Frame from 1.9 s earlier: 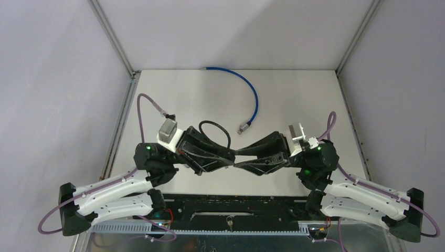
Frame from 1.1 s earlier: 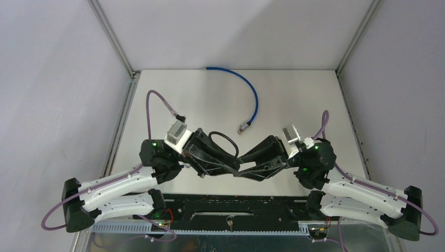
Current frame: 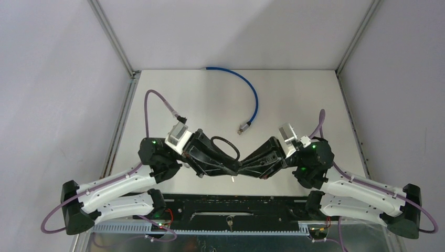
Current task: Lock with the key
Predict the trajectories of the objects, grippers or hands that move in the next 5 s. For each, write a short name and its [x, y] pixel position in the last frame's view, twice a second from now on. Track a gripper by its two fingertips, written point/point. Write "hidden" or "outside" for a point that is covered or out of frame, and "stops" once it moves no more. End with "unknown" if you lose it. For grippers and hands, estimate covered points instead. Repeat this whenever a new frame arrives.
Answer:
black cable lock: [227, 154] [229, 146] [231, 121] [231, 117] [231, 116] [235, 127] [237, 132] [237, 133] [238, 132] [240, 135] [240, 136]
small keys on ring: [234, 176] [233, 167] [234, 146] [233, 143] [233, 142] [232, 150] [233, 153] [234, 156] stops
robot's left gripper: [240, 166]/[238, 170] [241, 158]/[240, 162] [238, 133]/[239, 136] [238, 130]/[239, 132] [236, 129]/[237, 132] [238, 140]/[239, 143] [240, 144]/[240, 147] [241, 147]/[242, 150] stops
robot's right gripper: [231, 170]/[231, 169] [231, 162]/[231, 162] [232, 141]/[232, 141] [232, 138]/[232, 138] [235, 143]/[239, 136] [263, 129]/[269, 120] [246, 142]/[249, 132] [245, 140]/[247, 132] [246, 134]/[248, 129] [246, 133]/[248, 128] [246, 132]/[246, 132]

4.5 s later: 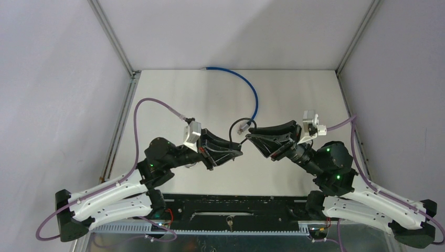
black cable lock: [241, 136] [240, 136] [237, 136] [236, 136] [232, 127] [224, 113] [199, 100] [186, 94] stops
small keys on ring: [234, 157] [234, 157] [235, 156] [235, 156] [232, 151] [228, 142] [213, 130] [205, 122] [203, 122] [203, 120] [208, 117]
robot's left gripper: [242, 147]/[242, 150] [242, 147]/[243, 150] [243, 147]/[244, 149] [242, 146]/[243, 149] [241, 146]/[242, 148] [231, 128]/[232, 131] [214, 114]/[215, 115] [204, 107]/[204, 107] stops
robot's right gripper: [246, 133]/[248, 128] [246, 132]/[246, 132] [240, 137]/[240, 136] [241, 135]/[241, 135] [239, 133]/[240, 133] [240, 134]/[245, 127] [223, 135]/[227, 129] [209, 131]/[214, 125] [199, 126]/[204, 119] [200, 120]/[203, 115] [202, 117]/[203, 115]

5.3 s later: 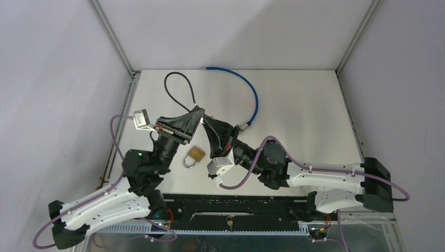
black cable lock: [185, 95] [187, 97] [190, 100] [196, 104] [207, 111] [217, 118] [225, 125] [233, 132] [233, 131] [231, 132] [229, 134]
small keys on ring: [208, 118] [207, 123] [210, 127] [215, 131] [224, 136] [229, 142] [229, 147] [230, 152] stops
robot's left gripper: [204, 109]/[204, 109] [207, 112]/[207, 113] [212, 115]/[212, 117] [215, 117]/[215, 119] [220, 126]/[220, 128] [231, 135]/[232, 137] [235, 143]/[236, 146] stops
robot's right gripper: [203, 116]/[203, 116] [205, 120]/[205, 120] [208, 122]/[208, 122] [213, 122]/[213, 122] [237, 136]/[241, 122] [249, 131]/[253, 121] [239, 128]/[243, 121] [240, 127]/[243, 121] [240, 126]/[241, 125] [237, 128]/[237, 127] [232, 131]/[232, 131]

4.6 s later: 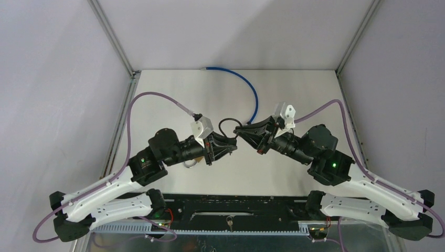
black cable lock: [230, 133] [229, 134] [229, 135] [228, 138] [227, 139] [226, 129] [217, 121] [207, 113] [201, 110] [202, 114] [206, 120]
small keys on ring: [231, 152] [230, 153] [229, 155] [228, 158] [227, 159] [232, 148] [229, 143] [225, 138] [223, 138] [224, 141] [226, 147]
robot's left gripper: [236, 143]/[237, 146] [235, 145]/[236, 147] [234, 146]/[236, 148] [233, 149]/[234, 151] [231, 152]/[232, 154] [233, 141]/[234, 143] [223, 124]/[224, 126] [218, 119]/[219, 121] [223, 124]/[223, 127] [223, 127]/[222, 130] [228, 136]/[227, 139]
robot's right gripper: [235, 129]/[235, 128] [233, 131]/[233, 131] [232, 132]/[232, 132] [229, 136]/[229, 136] [228, 141]/[228, 141] [232, 143]/[238, 134] [237, 141]/[242, 133] [222, 141]/[226, 134] [226, 137]/[229, 131] [229, 131]/[232, 125] [236, 135]/[238, 125]

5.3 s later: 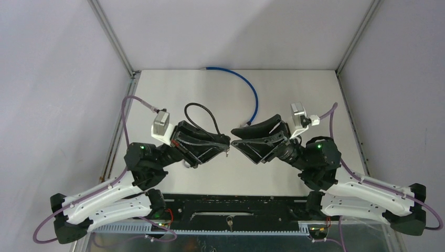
black cable lock: [209, 125] [204, 127] [207, 129] [206, 129] [206, 125] [208, 118] [210, 112] [209, 109] [211, 109] [216, 115] [222, 121]
small keys on ring: [227, 152] [225, 153] [228, 155] [226, 154] [226, 150] [226, 145] [227, 140] [227, 138] [228, 136] [228, 140] [230, 144]
robot's left gripper: [229, 140]/[228, 143] [224, 140]/[224, 143] [228, 143]/[227, 147] [228, 143]/[227, 146] [229, 140]/[228, 143] [230, 133]/[230, 136] [232, 127]/[232, 129] [231, 123]/[231, 125] [230, 124]/[231, 125] [231, 129]/[232, 131] [234, 140]/[235, 143]
robot's right gripper: [233, 140]/[233, 130] [229, 147]/[227, 138] [225, 149]/[223, 141] [225, 148]/[225, 146] [225, 144]/[225, 144] [225, 140]/[225, 140] [227, 134]/[227, 134] [226, 130]/[226, 130] [226, 139]/[231, 132] [252, 128]/[258, 120] [242, 133]/[247, 126]

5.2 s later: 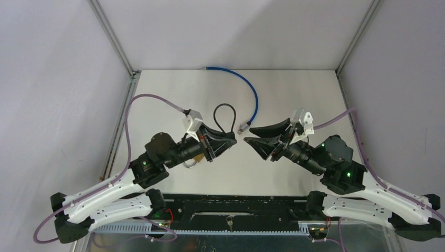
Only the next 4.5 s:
black cable lock: [225, 123] [214, 115] [212, 116] [212, 116] [213, 116] [214, 116] [213, 114] stops
robot's left gripper: [234, 137]/[236, 139] [232, 130]/[232, 133] [231, 131]/[231, 134] [231, 132]/[231, 134] [233, 131]/[233, 134] [234, 131]/[233, 134] [233, 130]/[233, 133] stops
robot's right gripper: [245, 136]/[249, 129] [237, 146]/[239, 137] [235, 142]/[236, 136] [232, 143]/[232, 138] [230, 139]/[231, 136] [230, 138]/[230, 137] [227, 136]/[227, 136] [229, 131]/[229, 131] [231, 134]/[236, 129] [240, 132]/[248, 121]

